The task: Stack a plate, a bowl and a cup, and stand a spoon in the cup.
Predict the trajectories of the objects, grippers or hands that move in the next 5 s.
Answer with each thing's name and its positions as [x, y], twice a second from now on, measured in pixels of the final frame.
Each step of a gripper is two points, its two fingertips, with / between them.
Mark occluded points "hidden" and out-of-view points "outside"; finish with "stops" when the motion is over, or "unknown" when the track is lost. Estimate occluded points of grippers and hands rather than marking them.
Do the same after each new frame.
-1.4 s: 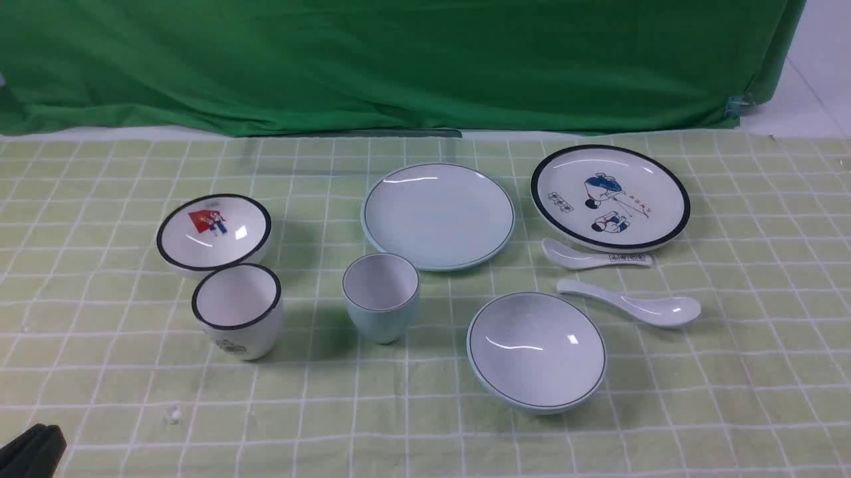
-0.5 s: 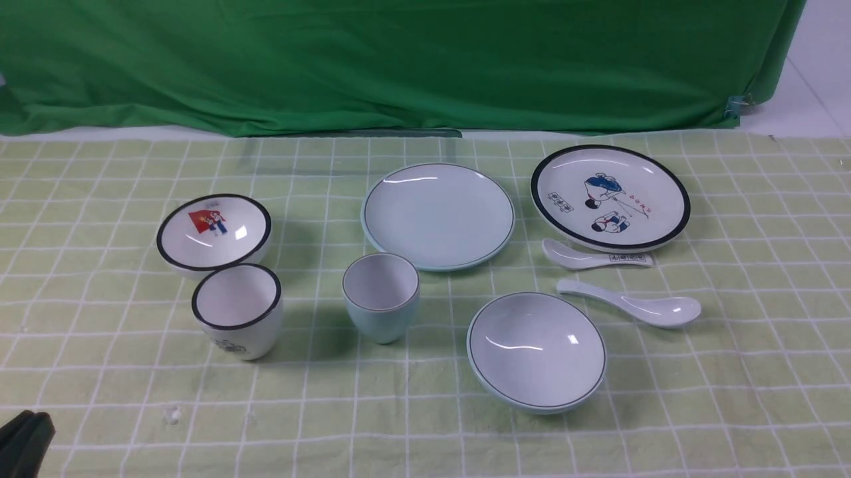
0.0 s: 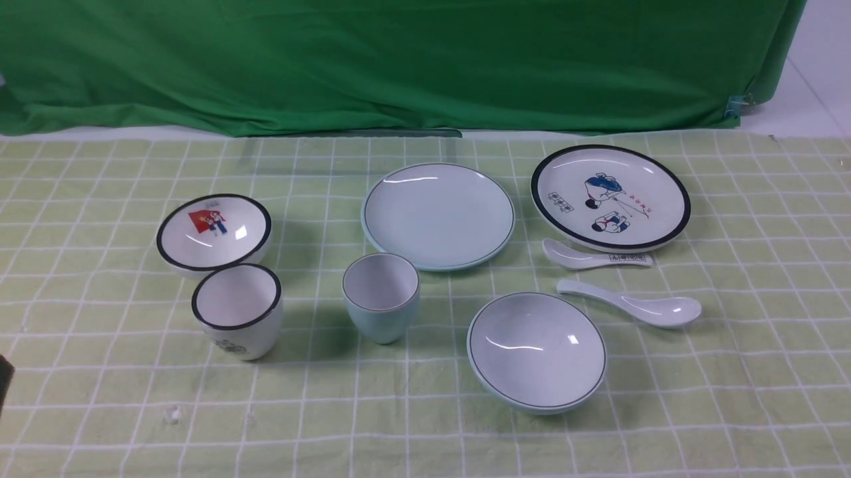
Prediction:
pale blue bowl: [536, 352] [536, 352] [536, 352] [531, 341] [507, 288] [483, 235] [449, 200] [445, 198] [452, 203] stops
pale blue cup: [382, 297] [382, 297] [382, 297] [382, 297] [382, 297] [382, 297] [382, 297] [382, 297] [384, 298] [433, 210] [453, 194]
robot's left gripper: outside outside outside [178, 224]/[182, 225] [280, 284]/[283, 286] [288, 298]/[291, 300] [295, 291]/[298, 292] [329, 266]/[354, 275] [341, 285]/[373, 302] [398, 194]/[400, 195] [439, 171]/[441, 172]
robot's right gripper: outside outside outside [788, 422]/[801, 423] [568, 346]/[605, 339] [545, 290]/[551, 288] [475, 170]/[481, 169] [487, 180]/[499, 176] [505, 183]/[531, 169] [596, 148]/[623, 126] [604, 247]/[635, 221]

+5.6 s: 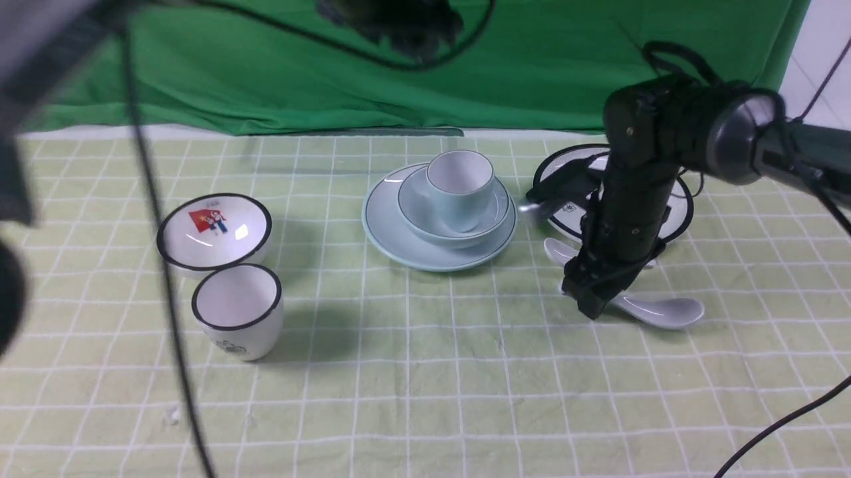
plain white ceramic spoon: [634, 304] [561, 240] [457, 130] [443, 152] [437, 161] stops
robot's left gripper: [385, 23]/[426, 43] [284, 33]/[312, 46] [64, 155]/[84, 167] [81, 175]/[101, 186] [160, 196]/[160, 196] [185, 288]/[186, 288] [189, 314]/[189, 314] [189, 314]/[190, 314] [189, 314]/[190, 314] [188, 312]/[189, 313] [8, 347]/[9, 347]
robot's right gripper: [587, 311]/[613, 285] [515, 201]/[525, 194] [436, 102]/[448, 94] [442, 97]/[460, 82] outside outside [788, 440]/[792, 438] outside outside outside outside

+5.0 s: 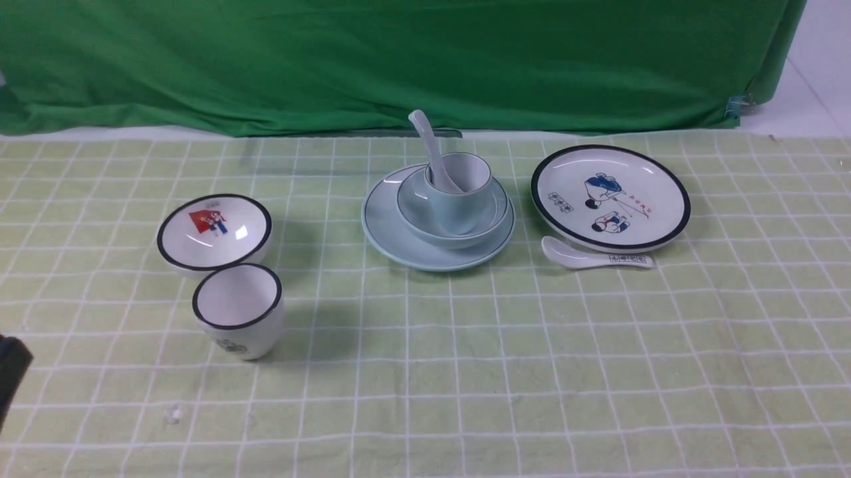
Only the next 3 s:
robot's left gripper: [8, 347]/[9, 347] [11, 423]/[13, 424] [33, 434]/[35, 434] [43, 435]/[44, 436] stops

